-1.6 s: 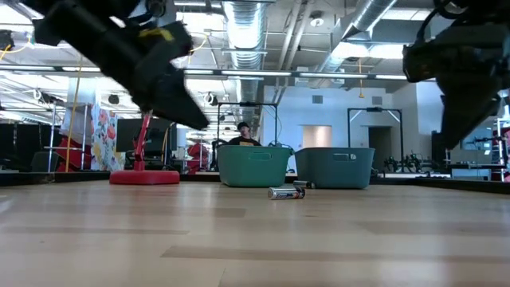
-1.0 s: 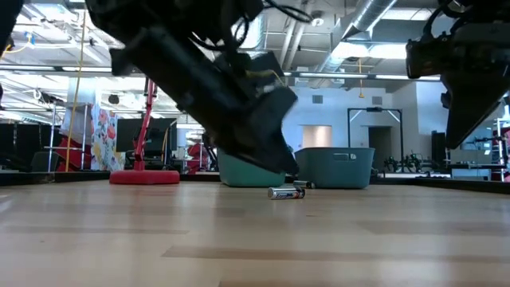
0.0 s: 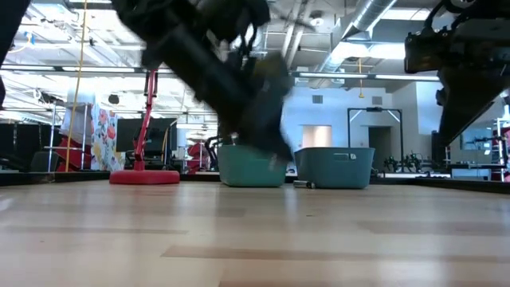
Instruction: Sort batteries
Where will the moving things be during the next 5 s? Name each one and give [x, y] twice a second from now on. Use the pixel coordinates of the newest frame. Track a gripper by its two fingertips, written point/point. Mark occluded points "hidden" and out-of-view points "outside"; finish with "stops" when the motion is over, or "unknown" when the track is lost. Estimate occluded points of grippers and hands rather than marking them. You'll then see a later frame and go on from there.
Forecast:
silver and black battery: [277, 162] [261, 147] [251, 139] hidden hidden hidden hidden hidden hidden hidden hidden
green plastic bin: [253, 166] [253, 166] [253, 166] [253, 166] [253, 166] [253, 166] [253, 166] [253, 166] [252, 166] [227, 165] [212, 165]
robot's left gripper: [285, 180]/[288, 181] [266, 98]/[268, 98] [256, 148]/[256, 148] [259, 167]/[260, 167] [255, 166]/[259, 168] [265, 140]/[268, 138] [265, 143]/[267, 143] [247, 162]/[248, 162] [242, 164]/[243, 164] [206, 167]/[206, 167] [192, 157]/[192, 157]
robot's right gripper: [447, 139]/[445, 144] [395, 162]/[398, 166] [361, 172]/[370, 176] [339, 162]/[349, 168] stops

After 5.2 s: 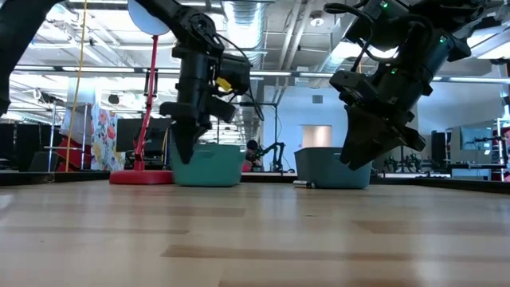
robot's left gripper: [182, 163]/[182, 163] [184, 167]/[181, 167] [190, 158]/[186, 158] [224, 120]/[222, 120] [273, 123]/[274, 124] [296, 158]/[297, 158] [298, 173]/[300, 175] [299, 178]/[300, 180] [289, 186]/[290, 187] [299, 166]/[306, 165] [293, 168]/[302, 167]
robot's right gripper: [342, 162]/[351, 168] [340, 160]/[349, 166] [340, 160]/[349, 166] [357, 141]/[364, 148] [395, 105]/[401, 113] [401, 110]/[407, 117] [401, 111]/[407, 118] [402, 112]/[408, 119] stops

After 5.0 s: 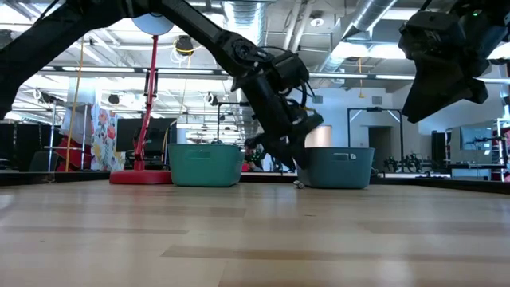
silver and black battery: [299, 184] [286, 185] [276, 185] [273, 174] [258, 137] [226, 118] hidden hidden hidden hidden hidden
robot's left gripper: [293, 169]/[302, 168] [290, 185]/[300, 185] [270, 192]/[279, 193] [271, 192]/[274, 192] [264, 134]/[266, 133] [222, 127]/[224, 127] [207, 167]/[208, 167] [206, 175]/[211, 176] [220, 154]/[226, 153] [230, 115]/[235, 112] [236, 92]/[238, 89]
robot's right gripper: [404, 114]/[410, 120] [405, 114]/[411, 120] [405, 114]/[411, 120] [405, 114]/[410, 120] [406, 114]/[410, 120] [399, 112]/[405, 118] [395, 111]/[402, 118] [390, 113]/[397, 120] [390, 114]/[397, 120] [388, 112]/[395, 119] [397, 118]/[398, 121]

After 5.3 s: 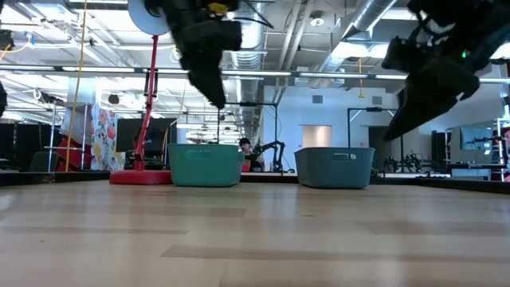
robot's left gripper: [226, 107]/[227, 103] [190, 62]/[187, 51] [152, 60]/[141, 48] [127, 50]/[111, 41] [129, 76]/[116, 68] [129, 85]/[117, 76] stops
robot's right gripper: [390, 132]/[389, 132] [367, 125]/[360, 131] [367, 131]/[360, 136] [369, 130]/[362, 136] [368, 127]/[361, 133] [371, 127]/[363, 133] [371, 129]/[369, 136] [406, 107]/[398, 115] [416, 65]/[407, 72] [412, 101]/[404, 107] [413, 115]/[404, 120]

